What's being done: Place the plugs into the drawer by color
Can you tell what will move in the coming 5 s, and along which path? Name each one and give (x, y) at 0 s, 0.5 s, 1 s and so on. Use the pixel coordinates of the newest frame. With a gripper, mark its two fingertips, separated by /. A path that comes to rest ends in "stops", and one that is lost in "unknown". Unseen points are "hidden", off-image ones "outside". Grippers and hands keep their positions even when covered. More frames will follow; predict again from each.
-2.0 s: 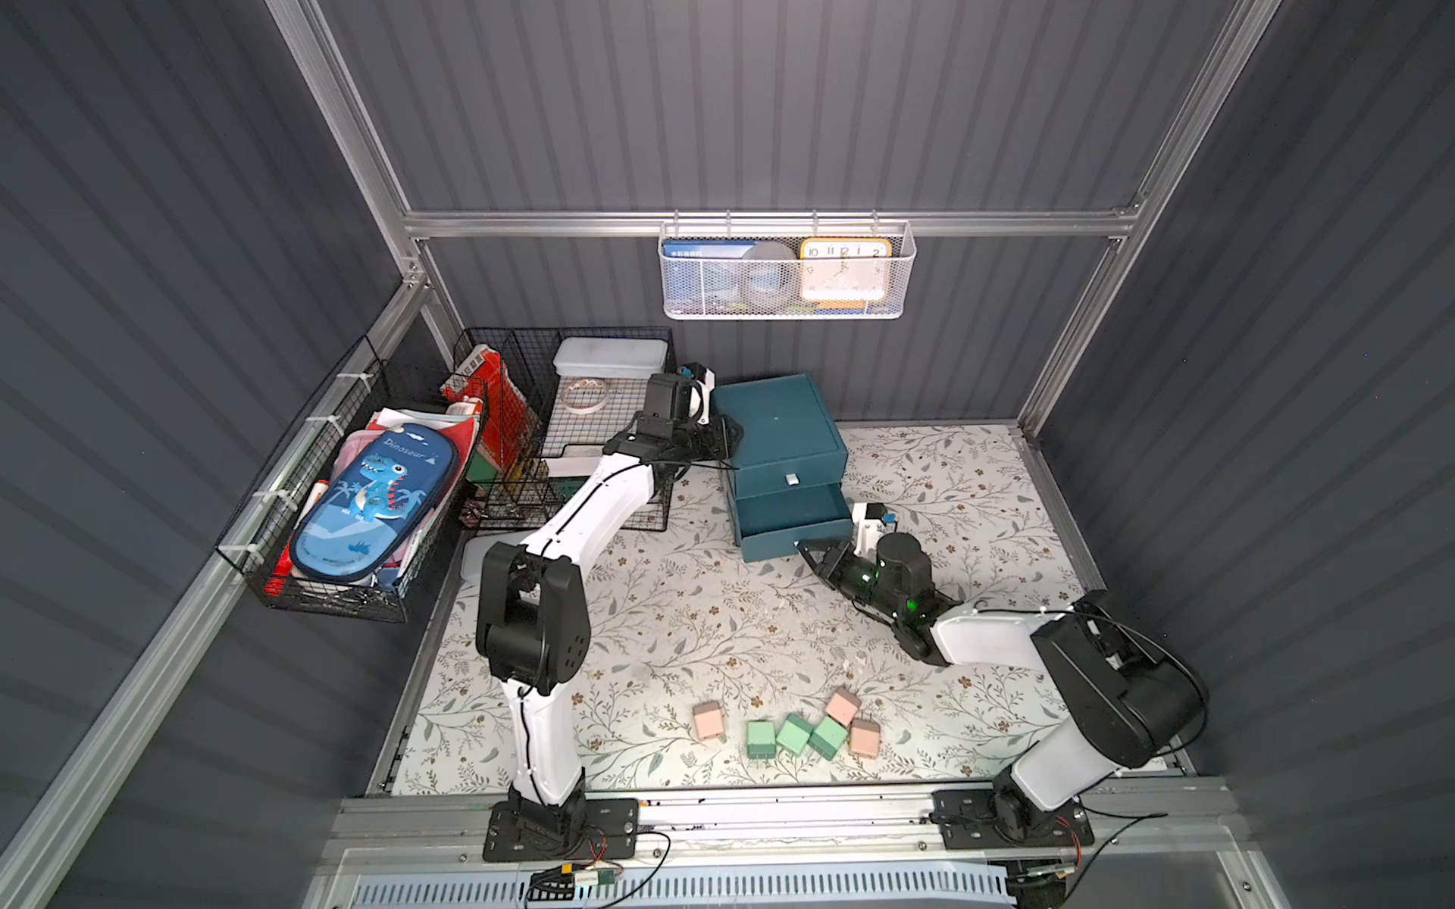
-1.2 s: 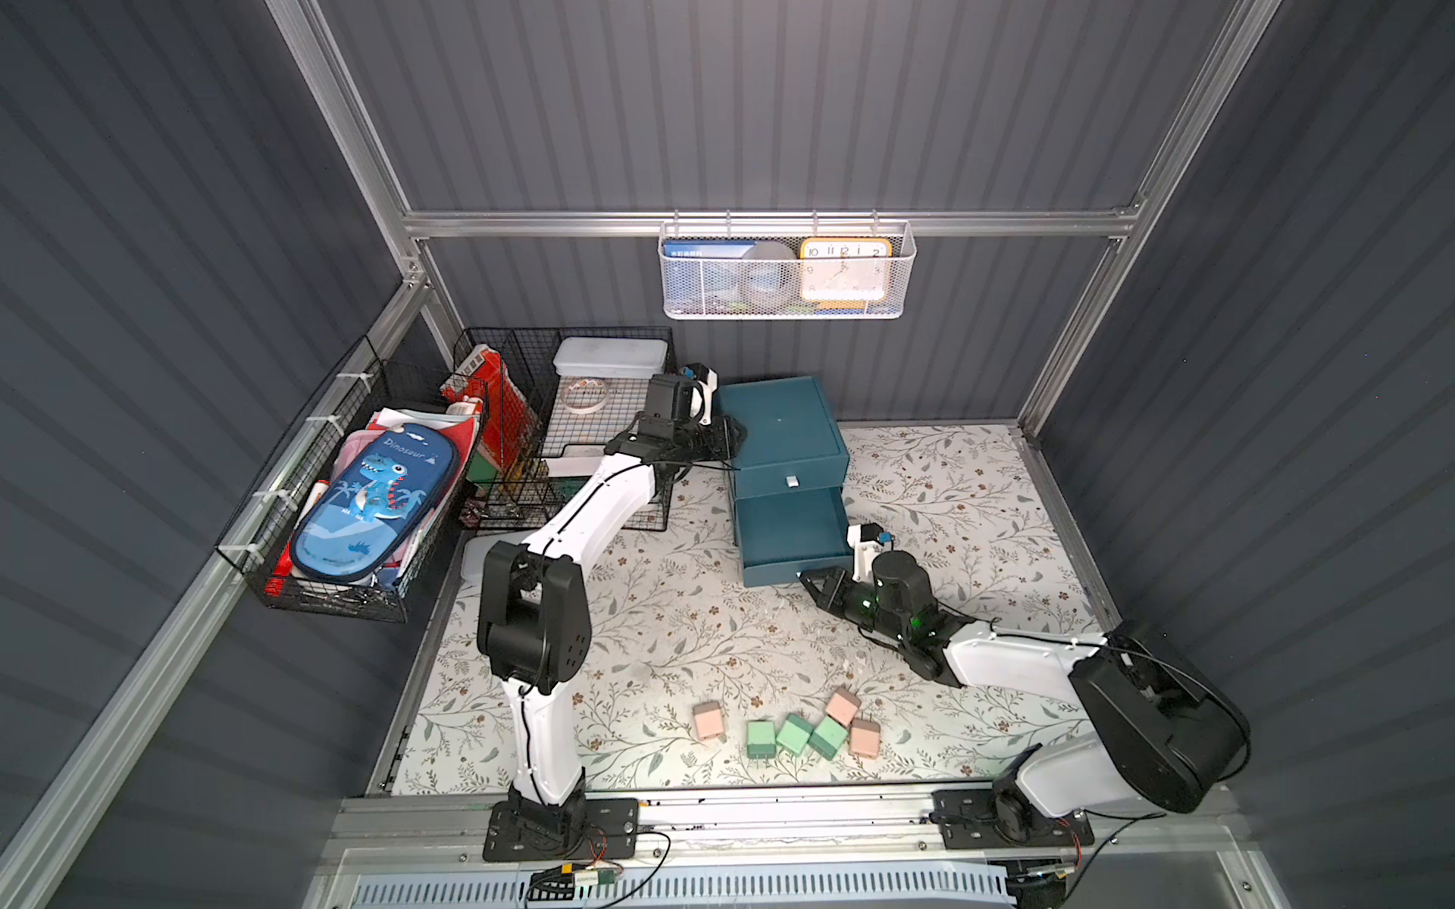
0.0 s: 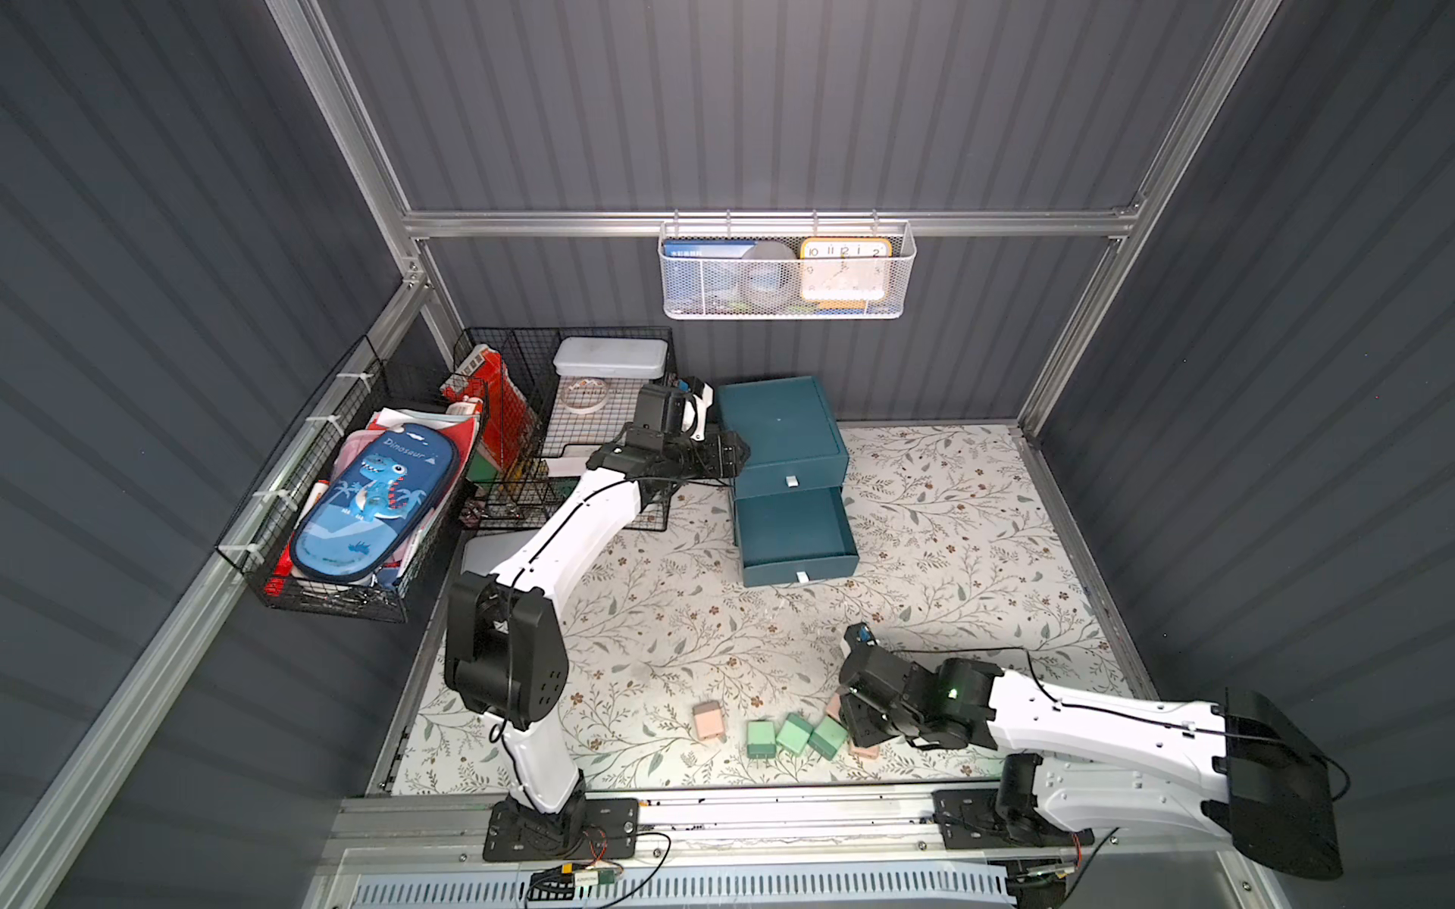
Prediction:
right gripper: (841, 723)/(843, 698) (839, 720)/(843, 695) (841, 716)/(846, 693) (843, 685)/(848, 663) (832, 673)/(841, 652) (826, 671)/(837, 652) (827, 672)/(839, 654) (837, 662)/(847, 642) (848, 611)/(855, 589) (820, 552)/(832, 534) (809, 544)/(830, 536)

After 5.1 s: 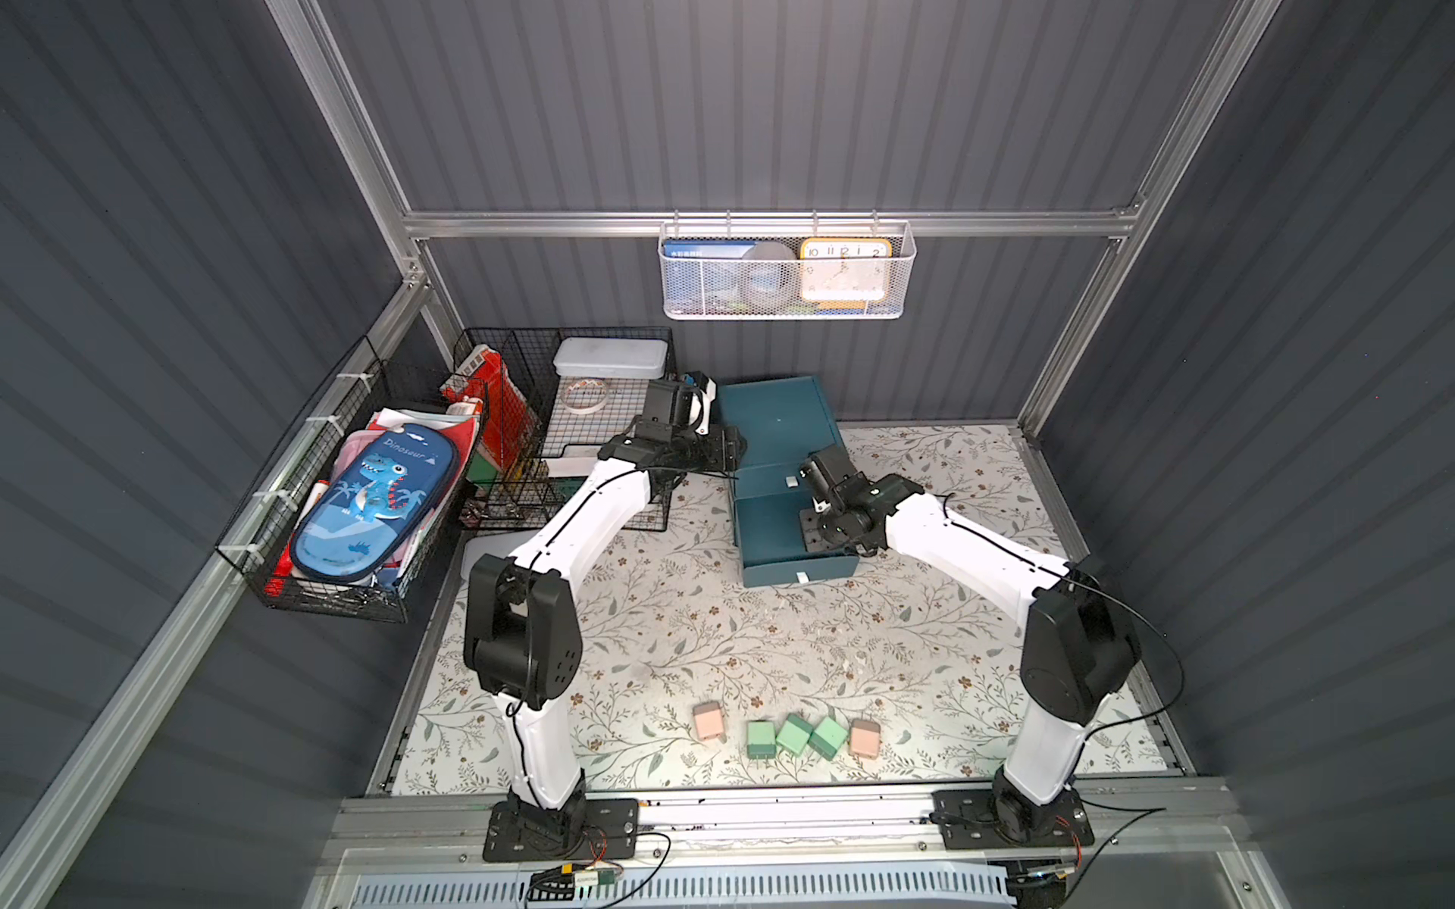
right gripper: (807, 543)/(830, 536) (807, 548)/(830, 541) (805, 543)/(837, 534) (845, 647)/(861, 625) (876, 736)/(877, 704) (868, 766)/(862, 734) (868, 734)/(871, 708) (858, 722)/(860, 697) (848, 693)/(852, 669) (840, 659)/(846, 636) (817, 605)/(830, 590)

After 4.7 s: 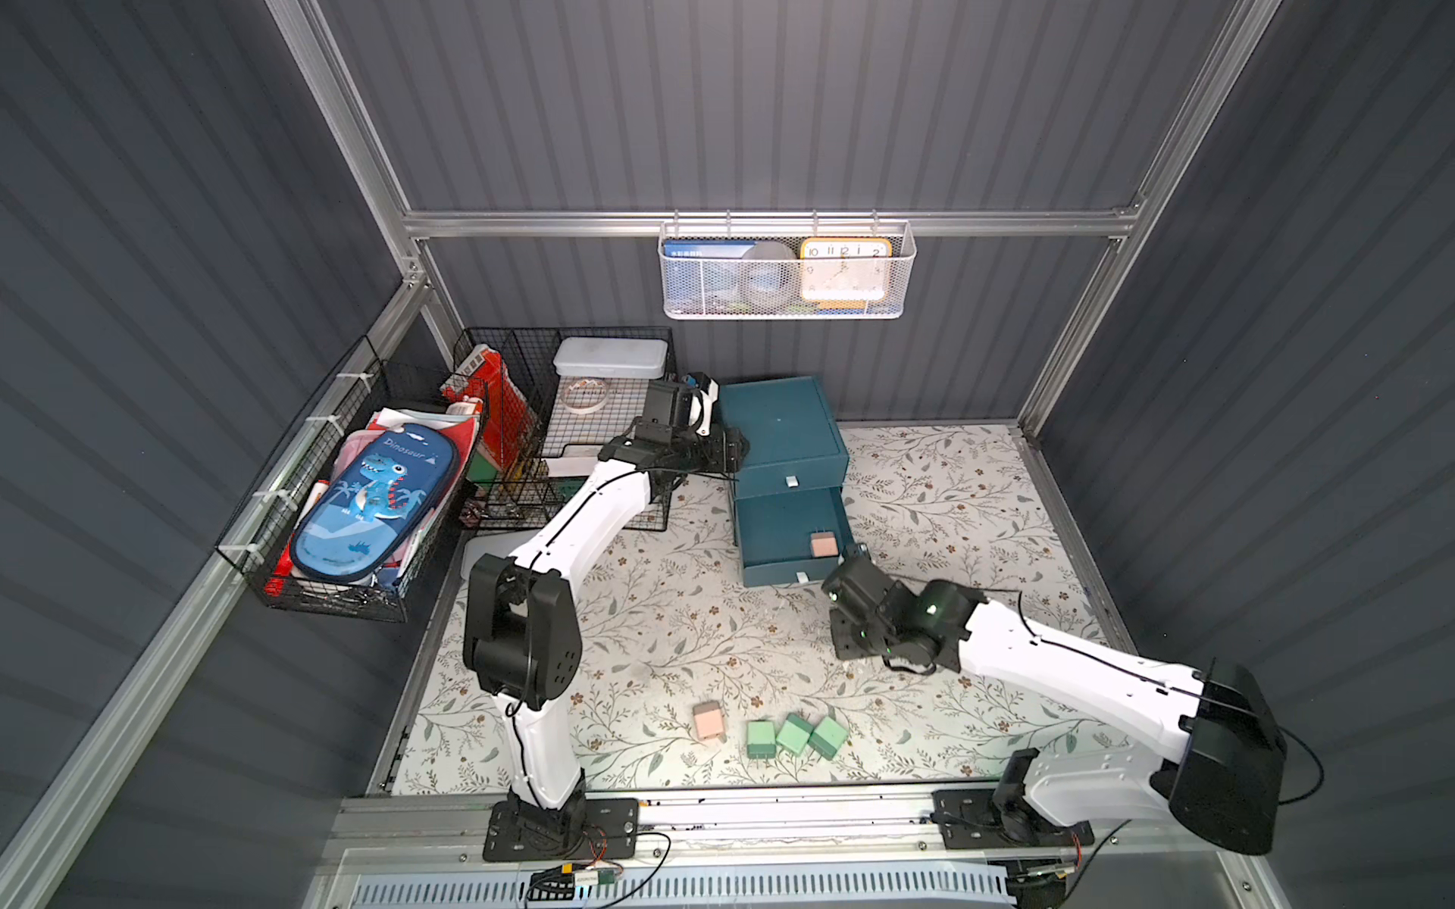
right gripper: (837, 645)/(843, 623) (804, 579)/(821, 568) (787, 546)/(811, 541) (788, 548)/(815, 540) (751, 676)/(762, 654) (723, 739)/(727, 710) (710, 731)/(718, 703) (700, 729)/(713, 707) (694, 724)/(710, 705) (728, 660)/(737, 639) (771, 582)/(773, 556)

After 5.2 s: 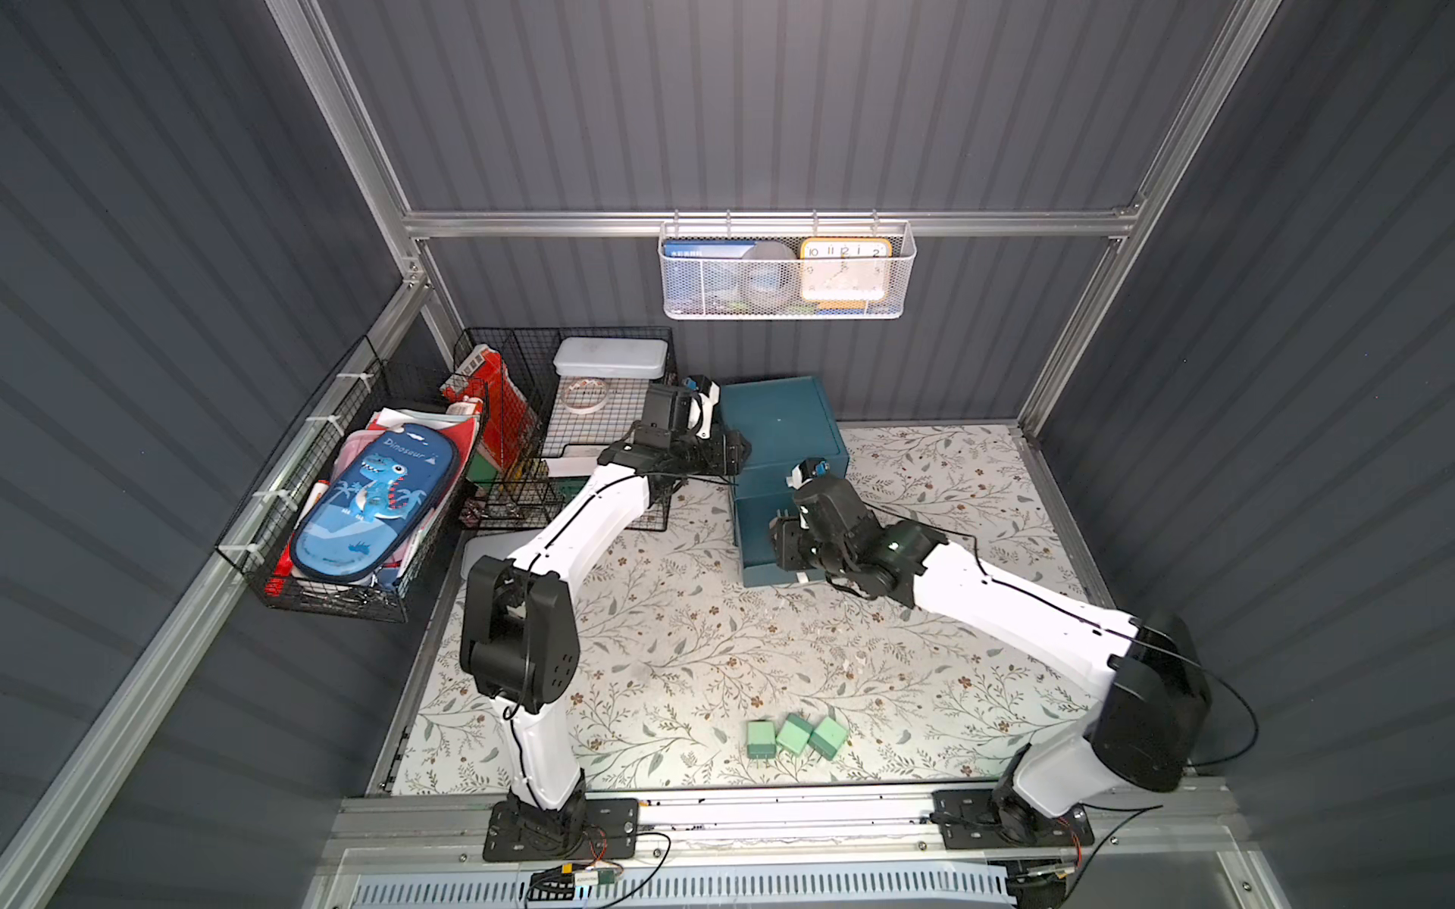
teal middle drawer: (796, 536) (796, 536) (796, 536) (796, 536) (796, 536) (796, 535) (795, 528) (792, 512) (789, 495) stops
right gripper: (778, 557)/(778, 529) (760, 555)/(763, 531) (752, 554)/(755, 529) (765, 570)/(763, 541) (793, 643)/(788, 620) (785, 612)/(783, 594) (779, 583)/(780, 567) (773, 552)/(775, 537) (766, 520)/(771, 507) (774, 522)/(780, 513) (783, 525)/(789, 519)

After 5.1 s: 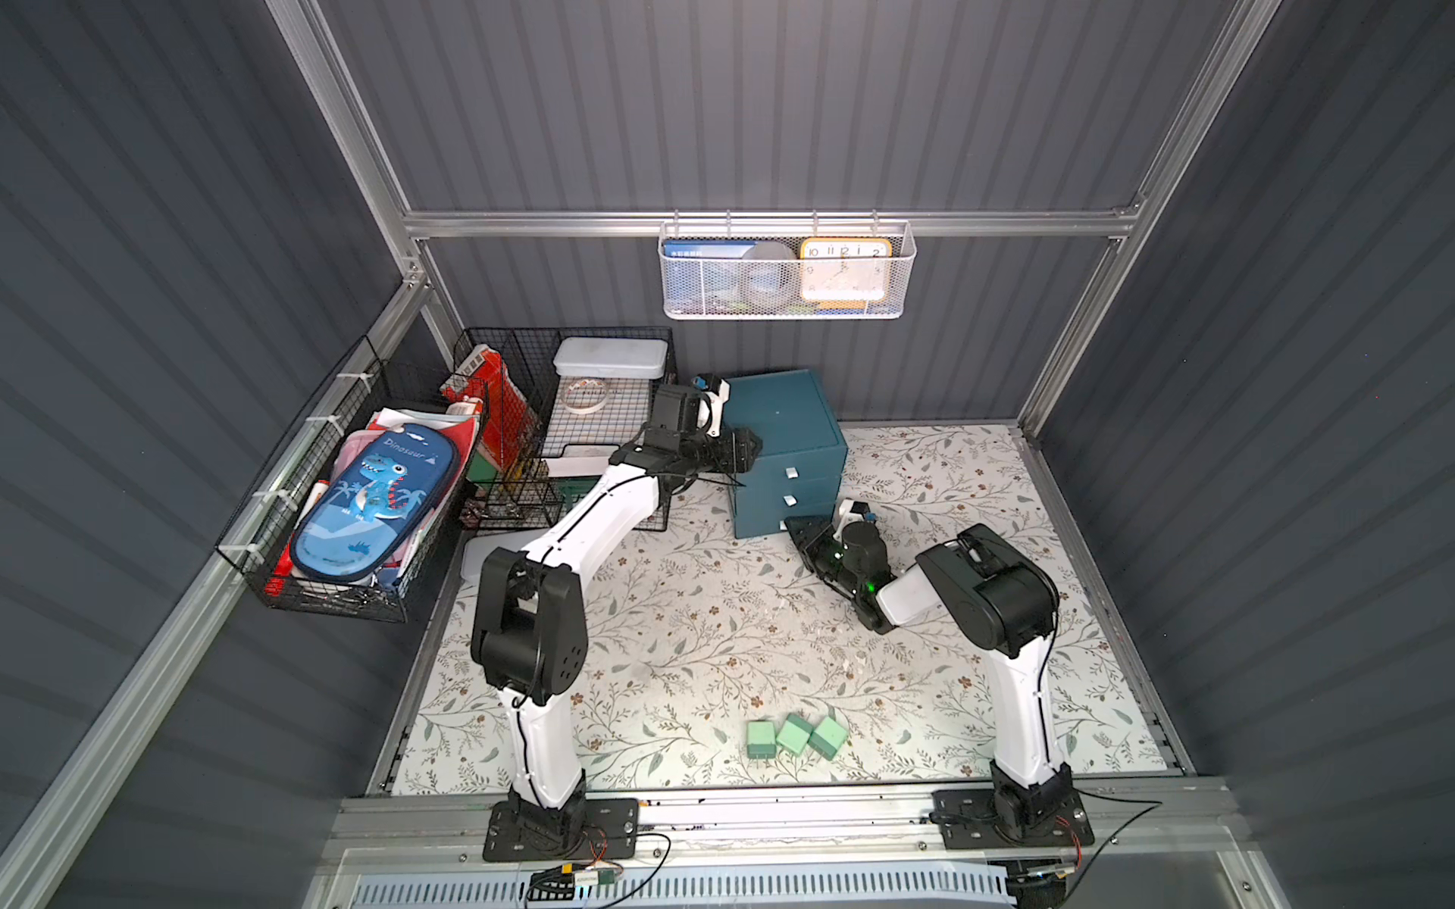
teal bottom drawer: (784, 520) (785, 522) (787, 525) (790, 541) stops
right gripper: (784, 525)/(791, 520) (783, 528)/(790, 523) (787, 534)/(793, 529) (794, 570)/(799, 564) (797, 586)/(801, 579) (804, 617)/(812, 605) (823, 700)/(829, 676) (832, 761)/(829, 730) (830, 750)/(829, 722) (850, 727)/(851, 701) (855, 746)/(851, 717)

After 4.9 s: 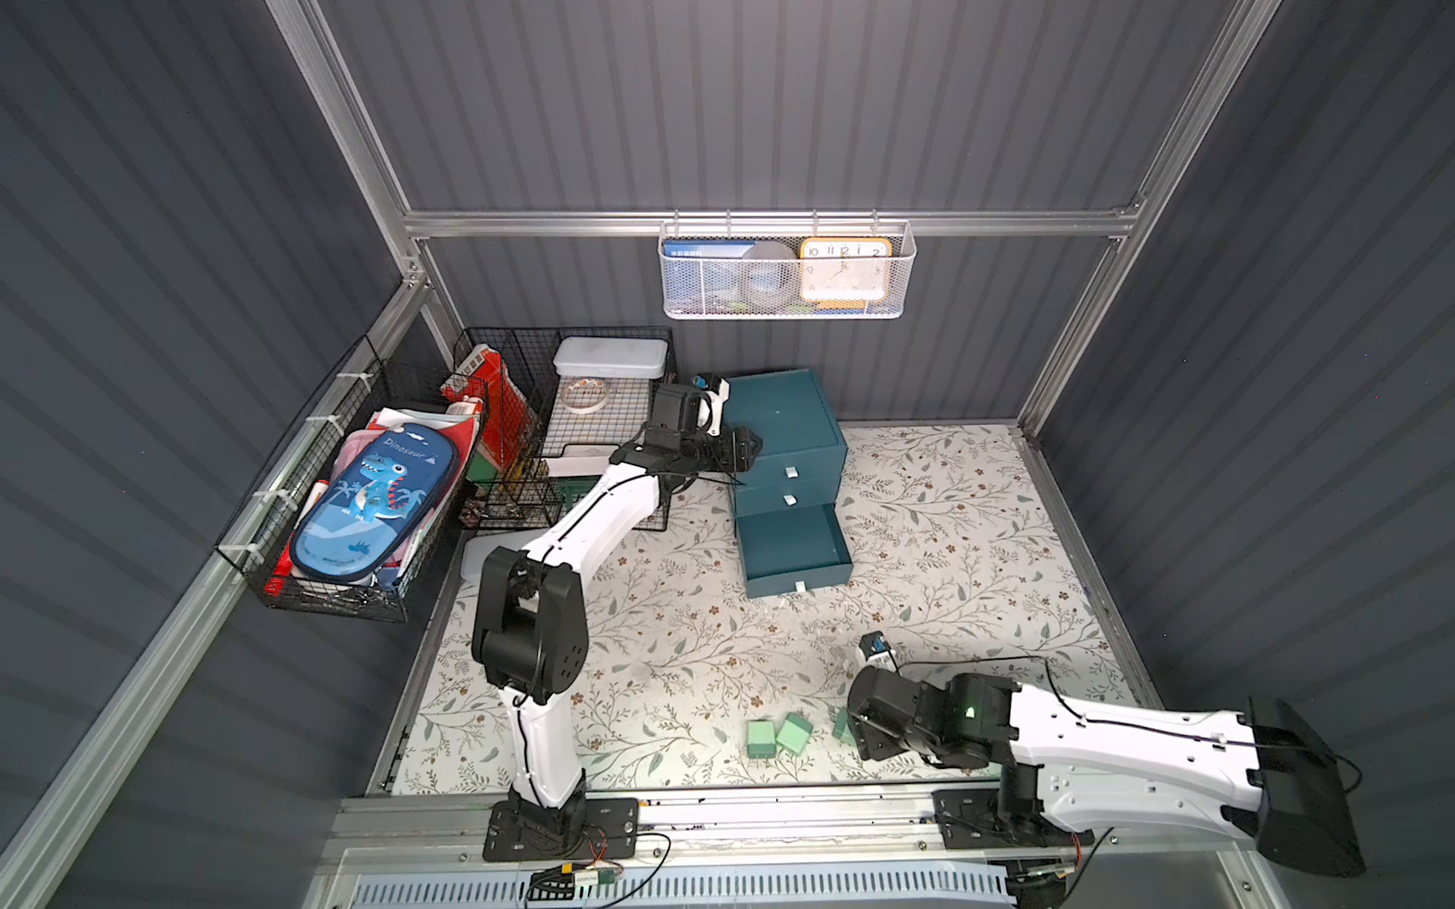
green plug: (848, 725) hidden hidden hidden hidden hidden hidden hidden (825, 554) stops
green plug: (793, 732) (793, 732) (793, 732) (793, 732) (793, 732) (793, 732) (793, 732) (793, 732) (793, 732) hidden (809, 682)
right gripper: (859, 745)/(855, 716) (837, 750)/(834, 720) (837, 739)/(834, 714) (833, 686)/(834, 661) (815, 591)/(825, 574) (809, 554)/(832, 548) (807, 554)/(832, 548) (813, 599)/(834, 586) (815, 753)/(812, 722) (807, 758)/(801, 727) (810, 722)/(811, 694)

